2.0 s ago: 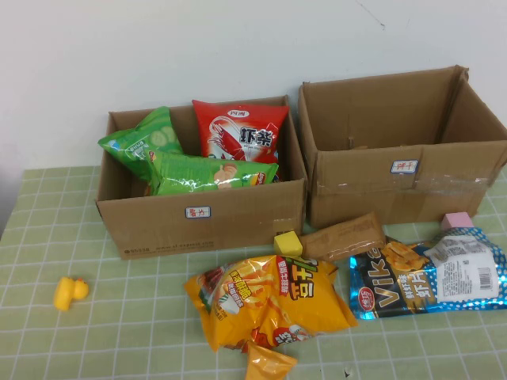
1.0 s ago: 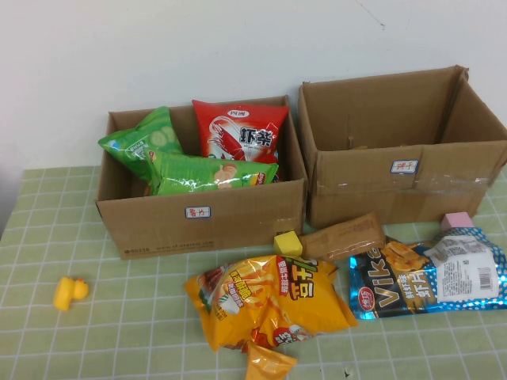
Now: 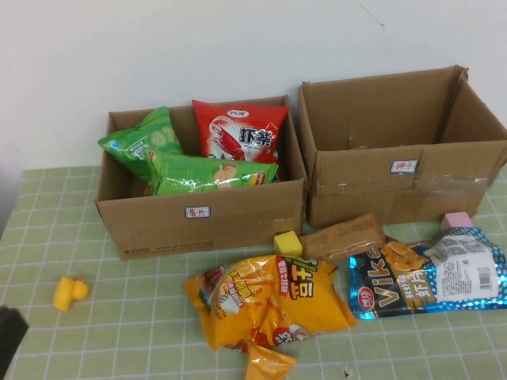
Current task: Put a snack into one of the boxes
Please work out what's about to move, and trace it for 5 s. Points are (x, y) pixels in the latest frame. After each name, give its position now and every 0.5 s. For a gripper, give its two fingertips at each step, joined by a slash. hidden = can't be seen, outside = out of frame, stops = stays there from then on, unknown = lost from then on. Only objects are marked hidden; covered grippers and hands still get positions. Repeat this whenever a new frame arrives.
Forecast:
large yellow chip bag: (269, 302) (269, 302) (269, 302) (269, 302) (259, 261) (247, 210) (224, 143) (206, 110) (210, 142) (205, 141) (204, 141)
black robot gripper: outside (92, 328)/(111, 270) (236, 312)/(250, 277) (260, 299)/(278, 274) (250, 269)/(268, 250) (233, 233)/(249, 220) (210, 180)/(225, 170) (195, 150)/(209, 141) (185, 160)/(205, 153) (154, 111)/(186, 111) (144, 209)/(181, 213)

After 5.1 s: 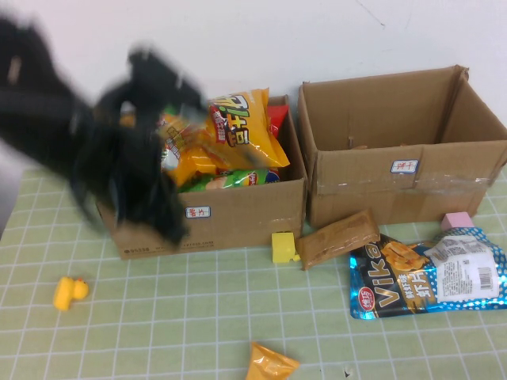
small orange snack packet: (269, 367) (269, 367) (269, 367) (269, 367) (269, 367) (273, 370) (285, 321) (409, 127) hidden hidden hidden
black robot gripper: (143, 236)/(181, 241) (147, 378)/(172, 346) outside outside (277, 378)/(273, 355) (280, 378)/(288, 372) (301, 330)/(313, 320) (414, 137)/(422, 129) (384, 127)/(380, 117) (353, 117)/(338, 105) (301, 160)/(288, 130)

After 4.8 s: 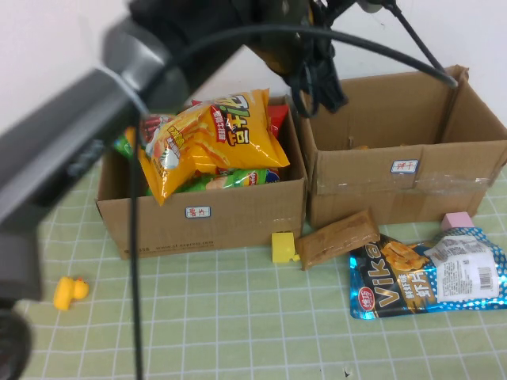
black robot gripper: (335, 112)/(312, 98) (249, 233)/(251, 178) (164, 355)/(190, 258) outside outside outside outside outside outside outside outside

